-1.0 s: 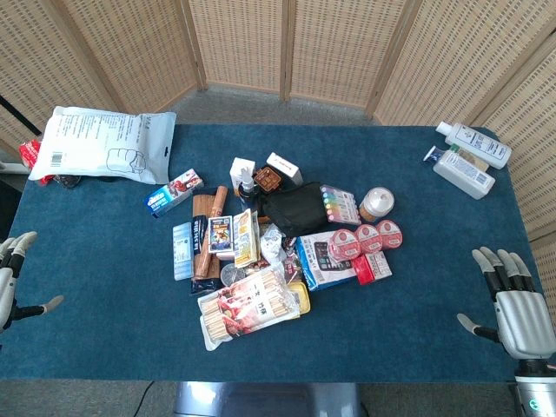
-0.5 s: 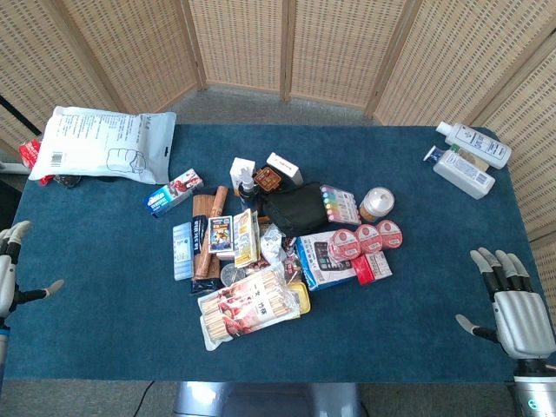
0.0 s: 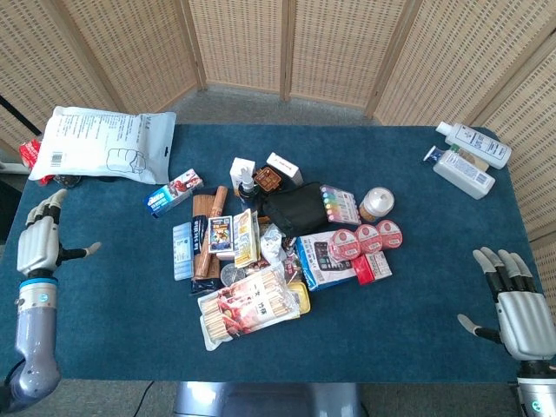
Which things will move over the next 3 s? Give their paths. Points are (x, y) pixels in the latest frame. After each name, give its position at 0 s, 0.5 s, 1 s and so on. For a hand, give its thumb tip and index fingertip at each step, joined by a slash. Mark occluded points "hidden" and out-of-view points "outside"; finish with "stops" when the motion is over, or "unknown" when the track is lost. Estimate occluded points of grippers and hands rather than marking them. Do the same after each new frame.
blue and white printed carton: (174, 193) (174, 193) (174, 193) (174, 193) (175, 193) (179, 190) (178, 177)
large white plastic package: (106, 144) (106, 144) (106, 144) (106, 144) (110, 145) (120, 147) (126, 149)
left robot hand: (99, 244)/(65, 190) (123, 231)/(93, 181) (153, 228)/(128, 180) (165, 224)/(139, 179) (175, 220)/(153, 177) (174, 216)/(156, 179) (171, 206)/(159, 171)
right robot hand: (459, 315)/(474, 251) (460, 315)/(476, 251) (462, 314)/(478, 250) (463, 314)/(481, 249) (464, 314)/(483, 248) (467, 313)/(486, 248) (468, 314)/(488, 248)

